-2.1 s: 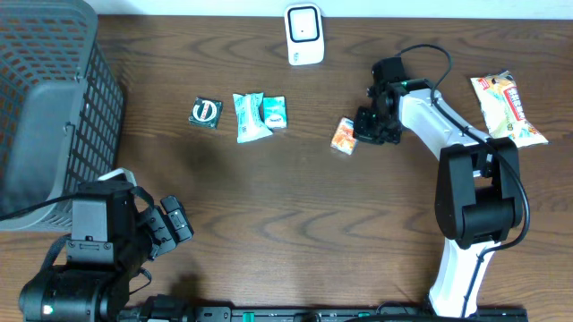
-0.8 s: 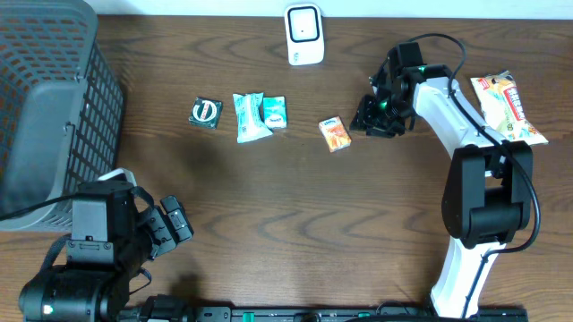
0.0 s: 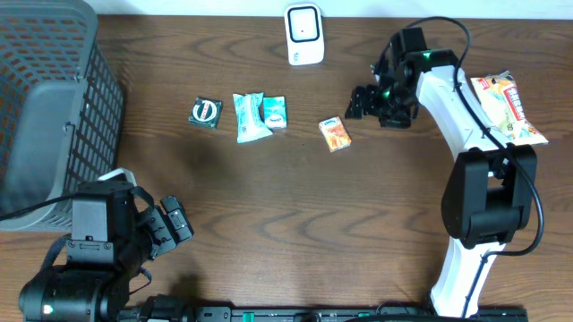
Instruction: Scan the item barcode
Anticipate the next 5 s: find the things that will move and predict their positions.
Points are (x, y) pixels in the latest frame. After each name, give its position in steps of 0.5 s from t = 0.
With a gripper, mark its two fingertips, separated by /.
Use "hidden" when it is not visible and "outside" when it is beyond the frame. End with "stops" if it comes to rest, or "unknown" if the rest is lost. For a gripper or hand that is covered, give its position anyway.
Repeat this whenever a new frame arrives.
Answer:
small orange tissue pack: (335, 134) (335, 134) (335, 134) (335, 134) (335, 134) (332, 133) (329, 132) (326, 131) (323, 126) stops
robot's right gripper: (346, 114)/(378, 122) (334, 112)/(370, 118) (339, 112)/(366, 117) (332, 121)/(360, 124) (330, 134)/(352, 135) (338, 136)/(341, 136) (338, 141)/(338, 141) (328, 132)/(328, 132) (324, 126)/(324, 126) stops

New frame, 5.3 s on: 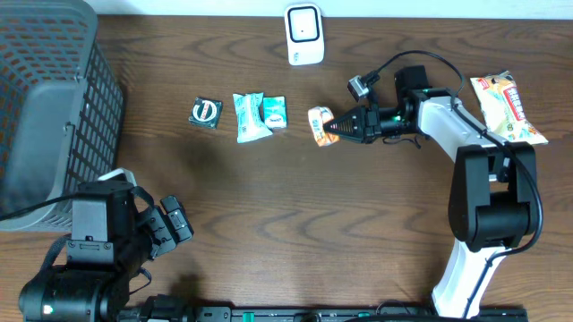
small orange tissue pack: (323, 126) (328, 126) (332, 124) (332, 120) (332, 113) (331, 113) (330, 111) (329, 111) (326, 115) (321, 77) (318, 36)
robot's right gripper: (325, 128)/(325, 128) (333, 128)/(333, 128) (333, 125)/(333, 125) (335, 120)/(335, 120) (335, 113)/(335, 113) (333, 113)/(333, 113) (331, 111)/(331, 111) (331, 111)/(331, 111) (325, 116)/(325, 116) (329, 83)/(329, 83) (324, 9)/(324, 9)

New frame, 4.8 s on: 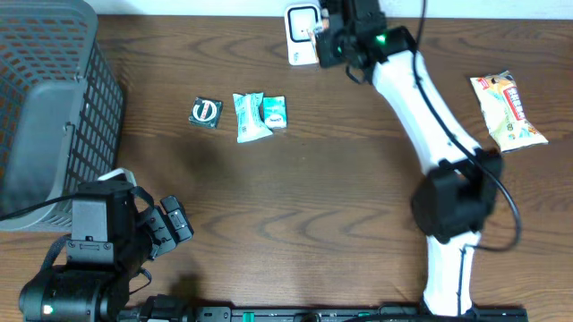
small orange tissue pack: (318, 36) hidden hidden hidden hidden (525, 90) (544, 120) (551, 119) hidden (552, 119) (552, 119)
robot's right gripper: (325, 37)/(325, 37) (304, 10)/(304, 10) (305, 21)/(305, 21) (309, 20)/(309, 20) (425, 21)/(425, 21) (535, 80)/(535, 80) (544, 104)/(566, 108) (500, 90)/(527, 95) (381, 59)/(409, 70) (291, 86)/(317, 89) (277, 115)/(289, 118)

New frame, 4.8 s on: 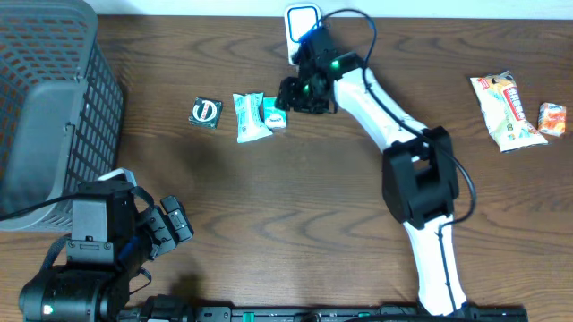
small teal tissue pack: (275, 112) (278, 115) (338, 131) (344, 133) (344, 133) (344, 133) (336, 133) (324, 133) (311, 133) (315, 149) (329, 150)
robot's right gripper: (277, 104)/(295, 107) (287, 124)/(295, 125) (355, 139)/(365, 141) (345, 127)/(368, 127) (324, 125)/(343, 119) (325, 131)/(342, 124) (332, 138)/(345, 131) (340, 138)/(340, 138) (308, 132)/(308, 132) (317, 147)/(319, 147) (361, 135)/(370, 138)

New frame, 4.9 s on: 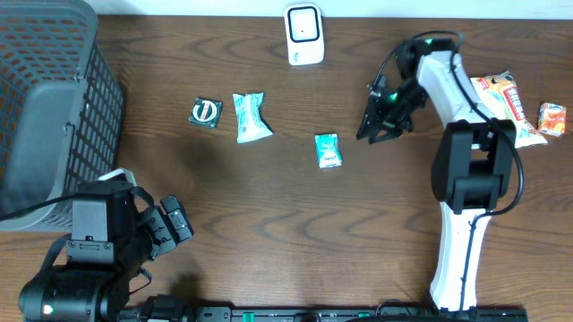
small teal tissue pack: (329, 150) (329, 150) (329, 150) (329, 150) (328, 150) (328, 149) (336, 136) (340, 126) (343, 118) (345, 108) (345, 106)
robot's right gripper: (359, 137)/(367, 140) (324, 133)/(358, 138) (322, 131)/(355, 134) (327, 143)/(344, 144) (323, 149)/(335, 150) (328, 150)/(328, 150) (334, 135)/(334, 135) (343, 127)/(343, 127) (345, 118)/(345, 118) (347, 108)/(347, 108) (347, 106)/(347, 106)

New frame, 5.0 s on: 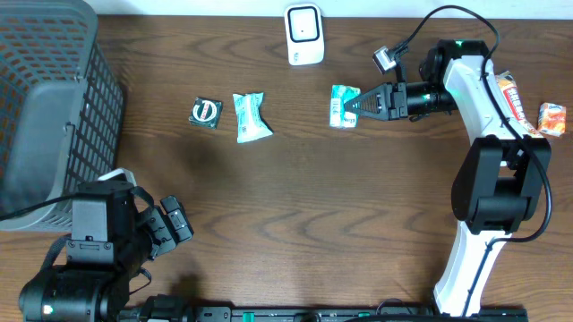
small teal tissue pack: (345, 106) (345, 106) (345, 106) (344, 107) (342, 109) (339, 117) (329, 90) hidden hidden hidden hidden
robot's right gripper: (347, 106)/(347, 106) (346, 106)/(346, 106) (346, 106)/(346, 106) (346, 106)/(346, 106) (342, 109)/(342, 109) (330, 120)/(330, 120) (337, 88)/(337, 88) (321, 3)/(321, 3) (309, 19)/(309, 19) (313, 18)/(313, 18) (406, 2)/(406, 2)

